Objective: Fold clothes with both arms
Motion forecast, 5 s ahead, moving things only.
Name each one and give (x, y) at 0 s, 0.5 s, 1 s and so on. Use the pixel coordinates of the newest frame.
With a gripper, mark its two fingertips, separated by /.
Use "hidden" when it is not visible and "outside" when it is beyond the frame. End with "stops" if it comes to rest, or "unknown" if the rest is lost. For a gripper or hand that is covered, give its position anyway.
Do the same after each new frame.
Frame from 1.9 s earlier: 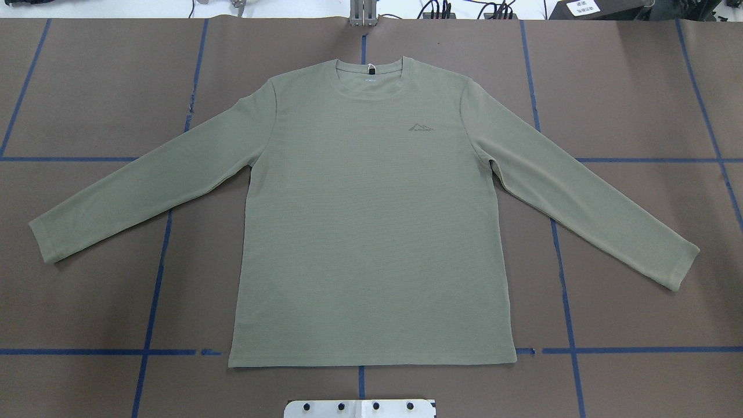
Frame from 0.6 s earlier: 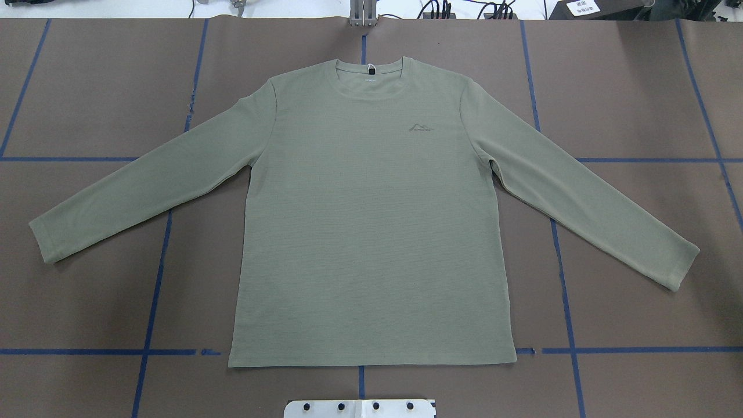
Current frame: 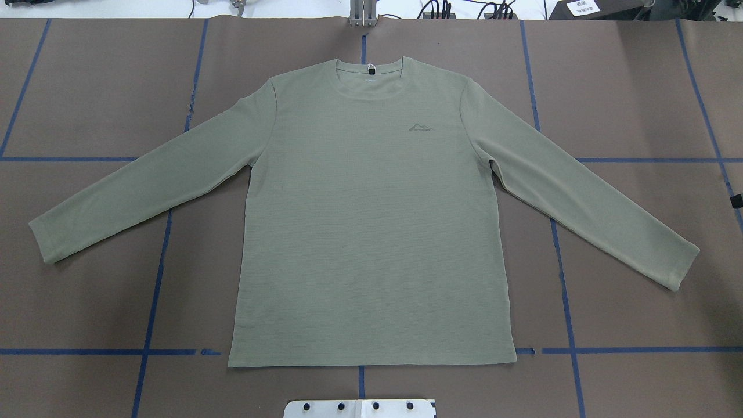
robot's right gripper: (735, 203)/outside (694, 232)/(737, 229) (684, 246)/(726, 243) (669, 250)/(710, 245) (668, 256)/(709, 251) (670, 259)/(709, 254) (674, 262)/(692, 260) (681, 260)/(681, 260) (675, 261)/(689, 260) (669, 264)/(708, 259) (670, 267)/(710, 263)

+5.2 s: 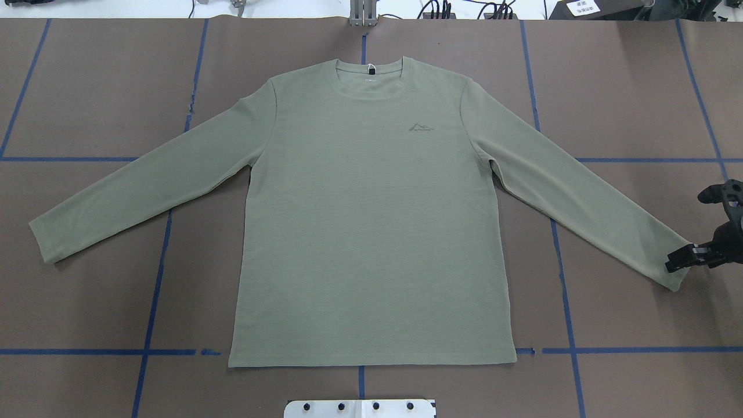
sage green long-sleeve shirt: (370, 211) (369, 211) (367, 211) (366, 211) (359, 210) (350, 210) (344, 212) stops
robot's right gripper: (670, 268)/(708, 264) (674, 267)/(693, 265) (673, 264)/(675, 264) (645, 237)/(647, 237) (597, 158)/(599, 158) (510, 79)/(512, 79) (399, 47)/(402, 48) (304, 119)/(306, 119) (282, 164)/(284, 163) (269, 156)/(271, 155) (230, 141)/(253, 137)

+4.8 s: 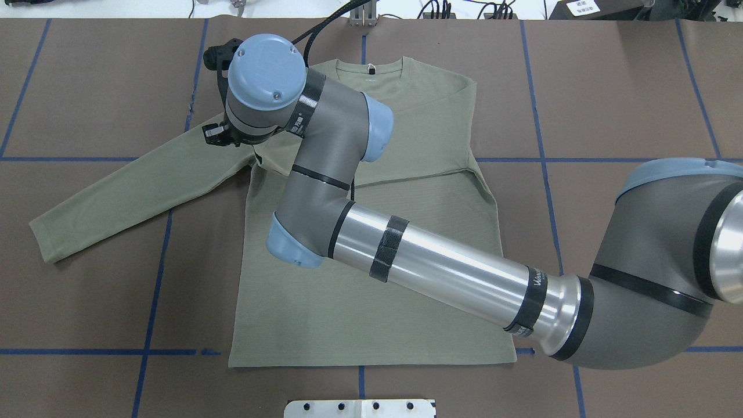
robot's left gripper: outside outside outside outside outside/(9, 136) outside/(36, 168) outside/(39, 218) (22, 235)/(66, 228) stops
robot's right gripper: (239, 142)/(250, 140) (229, 136)/(273, 131) (262, 130)/(308, 126) (294, 136)/(336, 131) (326, 108)/(369, 105) (429, 80)/(475, 75) (554, 95)/(601, 89) (583, 114)/(630, 109) stops

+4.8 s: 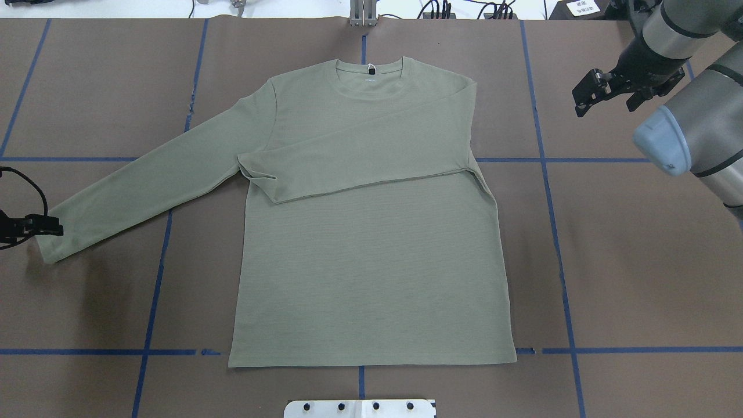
sage green long-sleeve shirt: (341, 216) (341, 216) (341, 216) (341, 216) (341, 216) (341, 216) (341, 216) (341, 216) (342, 216) (349, 216) (356, 217)
robot's left gripper: (18, 237)/(61, 231) (20, 239)/(64, 233) (23, 240)/(64, 234) (35, 239)/(60, 235) (28, 240)/(63, 235) (24, 244)/(64, 239) (32, 244)/(64, 240) (42, 243)/(61, 240) (62, 237)/(63, 237) (94, 221)/(96, 220) (177, 149)/(178, 148)
robot's right gripper: (579, 113)/(627, 108) (579, 113)/(627, 108) (579, 113)/(627, 107) (579, 113)/(627, 107) (579, 113)/(626, 107) (579, 112)/(627, 107) (580, 112)/(627, 107) (580, 113)/(628, 107) (581, 114)/(629, 109) (588, 119)/(636, 114) (599, 128)/(647, 123)

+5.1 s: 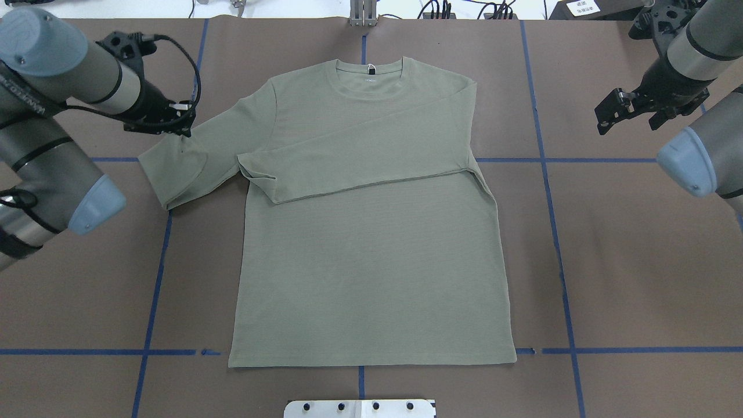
sage green long-sleeve shirt: (358, 217) (366, 218) (372, 220) stops
robot's left gripper: (188, 133)/(190, 133) (283, 69)/(284, 68) (406, 92)/(408, 91) (430, 120)/(432, 119) (460, 140)/(461, 139) (479, 147)/(503, 137) (415, 156)/(459, 141) (318, 171)/(362, 167) (270, 186)/(313, 186) (256, 195)/(300, 195) (262, 202)/(306, 203)
robot's right gripper: (601, 130)/(650, 125) (621, 137)/(669, 134) (636, 138)/(685, 136) (636, 139)/(686, 136) (635, 138)/(684, 136) (631, 137)/(680, 135) (625, 137)/(675, 135) (582, 168)/(632, 169) (522, 241)/(571, 246) (485, 309)/(532, 317) (478, 334)/(524, 342)

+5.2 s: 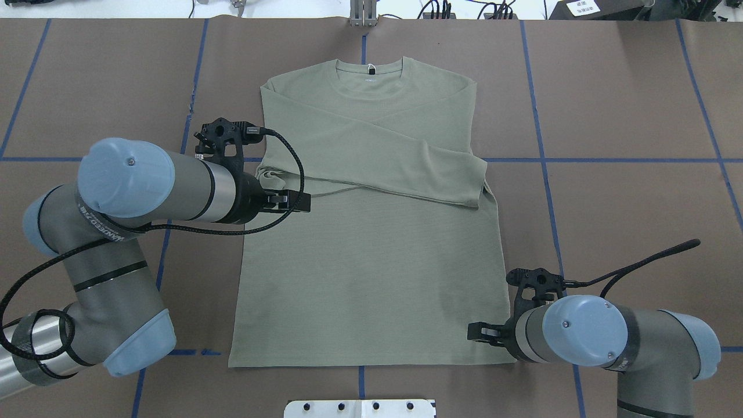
robot's left gripper: (264, 204)/(307, 205) (265, 205)/(308, 206) (264, 205)/(308, 206) (264, 206)/(308, 207) (265, 206)/(308, 207) (265, 206)/(308, 207) (264, 206)/(308, 207) (264, 207)/(307, 208) (268, 280)/(311, 275) (237, 339)/(283, 331) (225, 346)/(272, 338)
robot's right gripper: (479, 336)/(525, 344) (485, 336)/(529, 345) (488, 339)/(526, 346) (496, 342)/(516, 346) (496, 344)/(526, 349) (499, 347)/(525, 352) (508, 351)/(513, 352) (506, 350)/(508, 351) (508, 334)/(510, 334) (511, 325)/(513, 325) (511, 322)/(513, 322)

